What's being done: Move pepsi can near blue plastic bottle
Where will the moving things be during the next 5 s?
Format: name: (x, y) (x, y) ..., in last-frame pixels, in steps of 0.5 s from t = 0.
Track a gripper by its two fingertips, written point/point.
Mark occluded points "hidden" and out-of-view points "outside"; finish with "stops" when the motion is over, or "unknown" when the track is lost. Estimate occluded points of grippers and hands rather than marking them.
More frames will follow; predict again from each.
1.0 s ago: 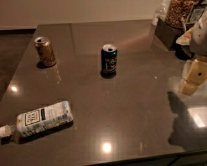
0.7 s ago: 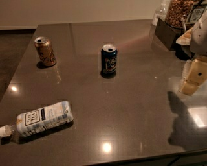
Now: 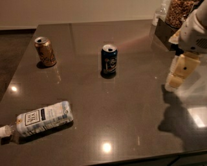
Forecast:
blue pepsi can: (109, 59) (109, 59) (109, 59) (109, 59) (109, 59) (109, 59) (108, 60) (107, 60) (98, 64) (88, 69) (81, 75)
robot gripper: (169, 89)/(169, 41) (152, 81)/(158, 38) (135, 74)/(144, 36) (122, 74)/(131, 37) (114, 74)/(123, 38) (108, 73)/(118, 39) (105, 70)/(113, 43) (104, 66)/(108, 48) (97, 68)/(99, 54) (87, 74)/(89, 58) (81, 79)/(81, 62)

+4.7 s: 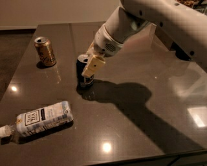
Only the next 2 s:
blue pepsi can: (85, 71) (79, 76) (75, 79) (73, 81) (70, 83)
robot gripper: (84, 76)/(86, 59) (79, 81)/(78, 64) (76, 84)/(74, 66) (74, 86)/(72, 68) (71, 89)/(69, 69)

